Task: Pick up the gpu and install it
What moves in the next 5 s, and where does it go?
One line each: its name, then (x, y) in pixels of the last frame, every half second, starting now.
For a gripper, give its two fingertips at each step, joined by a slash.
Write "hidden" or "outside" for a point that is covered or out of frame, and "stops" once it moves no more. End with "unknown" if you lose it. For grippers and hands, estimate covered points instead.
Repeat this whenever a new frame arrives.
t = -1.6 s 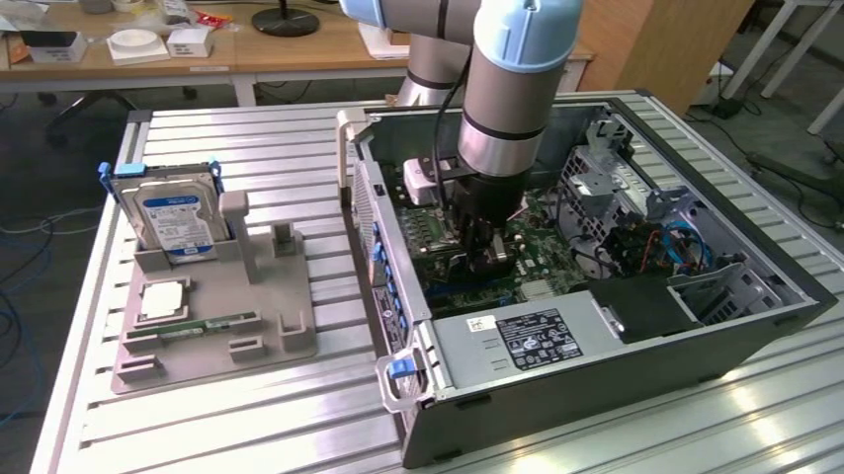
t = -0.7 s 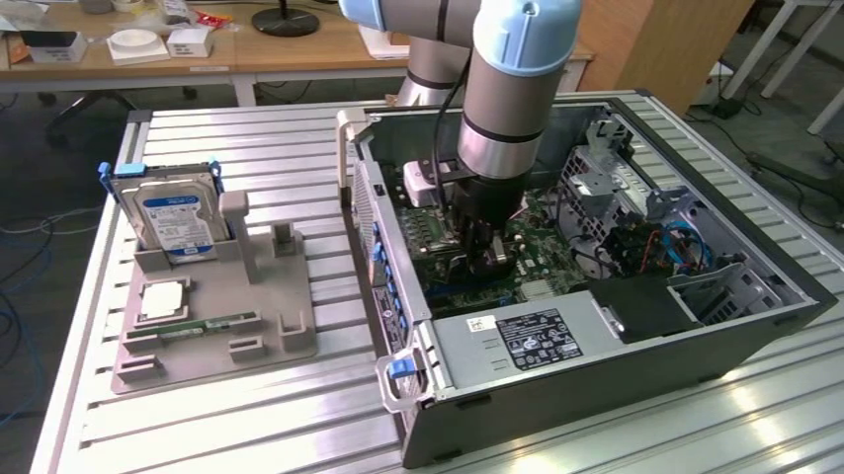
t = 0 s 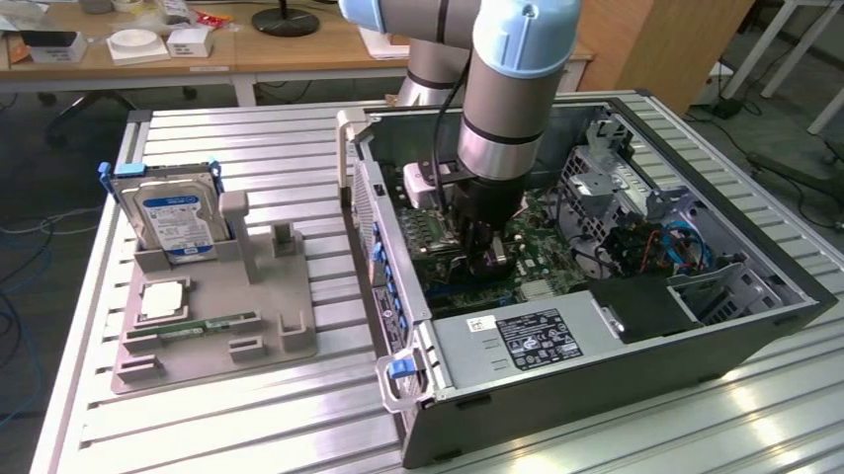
gripper: (465, 269)/(469, 279) (464, 269)/(469, 280) (464, 269)/(469, 280) (464, 268)/(469, 279) (465, 263)/(471, 278) (466, 258)/(473, 273) (469, 252)/(476, 266) (471, 245)/(478, 260) (473, 250)/(476, 256) stops

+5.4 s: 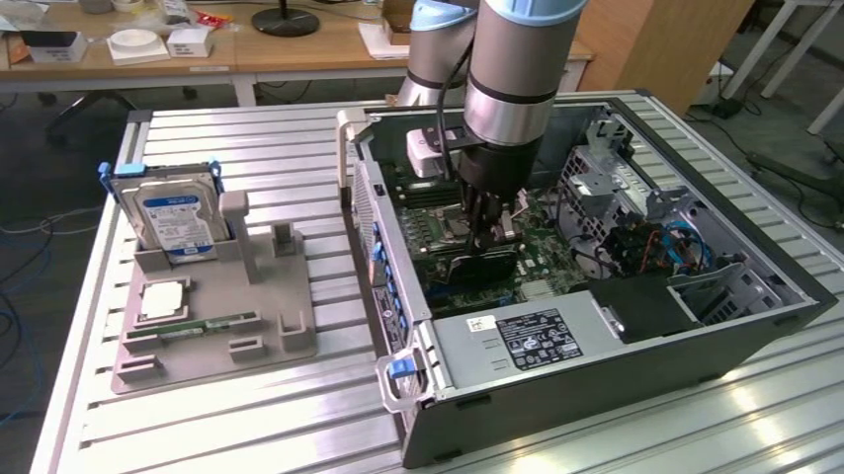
gripper: (475, 253)/(475, 253) (474, 253)/(474, 253) (463, 254)/(463, 254) (454, 256)/(454, 256) (447, 258)/(447, 258) (442, 257)/(442, 257) (442, 255)/(442, 255) (438, 253)/(438, 253) (438, 252)/(438, 253) (440, 248)/(440, 248) (438, 244)/(438, 244)

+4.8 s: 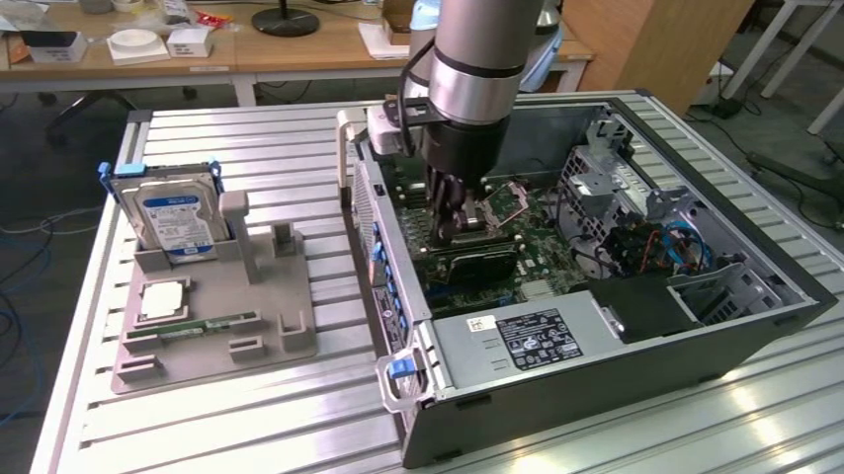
gripper: (439, 245)/(439, 245) (436, 243)/(436, 244) (429, 244)/(429, 244) (424, 241)/(424, 241) (418, 238)/(418, 238) (414, 239)/(414, 239) (407, 240)/(407, 240) stops

